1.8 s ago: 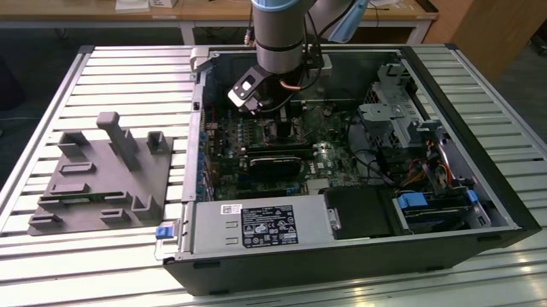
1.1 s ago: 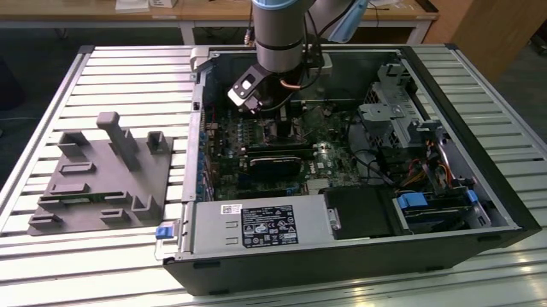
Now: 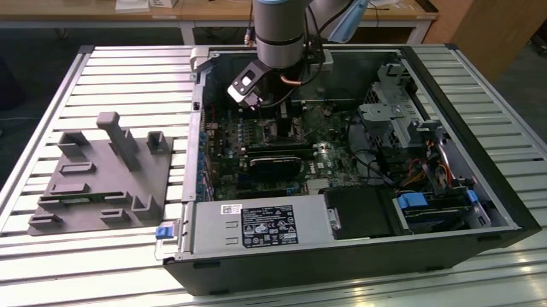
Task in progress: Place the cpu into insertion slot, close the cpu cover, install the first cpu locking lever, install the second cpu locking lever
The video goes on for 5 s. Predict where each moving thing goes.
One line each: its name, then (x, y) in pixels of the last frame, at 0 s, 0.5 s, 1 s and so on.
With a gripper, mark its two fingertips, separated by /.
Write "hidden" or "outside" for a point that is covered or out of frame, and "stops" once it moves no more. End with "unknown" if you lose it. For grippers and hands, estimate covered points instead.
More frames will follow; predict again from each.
gripper: (283, 140)/(281, 123) (283, 138)/(281, 125) (282, 135)/(281, 129) (282, 132)/(282, 132) stops

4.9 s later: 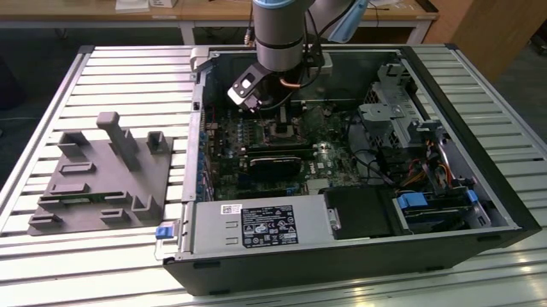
gripper: (281, 134)/(281, 134) (282, 133)/(282, 133) (282, 130)/(282, 130) (283, 126)/(282, 126) (283, 122)/(283, 122) (283, 120)/(283, 120) stops

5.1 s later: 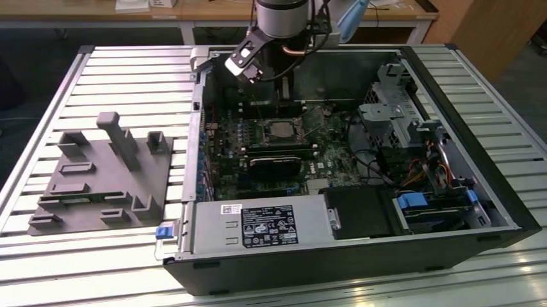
gripper: (284, 116)/(284, 116) (284, 115)/(284, 115) (284, 115)/(284, 115) (286, 115)/(286, 115) (290, 115)/(290, 114) (293, 114)/(293, 114) (297, 114)/(297, 114) (301, 114)/(301, 114) (305, 114)/(305, 114) (310, 114)/(310, 113) (315, 113)/(315, 113)

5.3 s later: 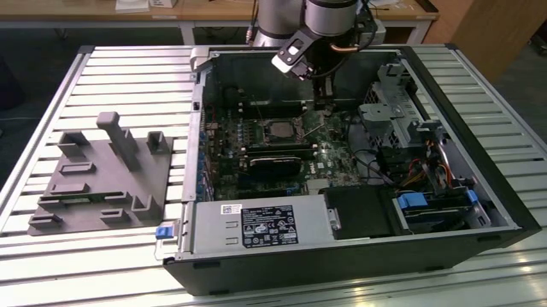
gripper: (318, 113)/(318, 113) (322, 113)/(322, 113) (326, 113)/(326, 113) (329, 113)/(329, 112) (332, 113)/(332, 112) (332, 113)/(331, 113) (330, 116)/(330, 116) (330, 117)/(330, 117) stops

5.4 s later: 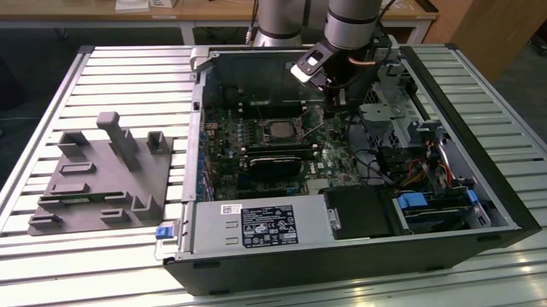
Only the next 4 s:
metal CPU socket cover: (311, 121) (310, 121) (309, 120) (307, 120) (305, 119) (302, 119) (299, 119) (290, 125) (282, 130)
gripper: (327, 121)/(327, 120) (325, 121)/(325, 120) (323, 121)/(323, 121) (320, 121)/(320, 121) (316, 121)/(316, 121) (312, 121)/(311, 121) (307, 121)/(307, 121) (301, 122)/(301, 122) (294, 122)/(294, 122)

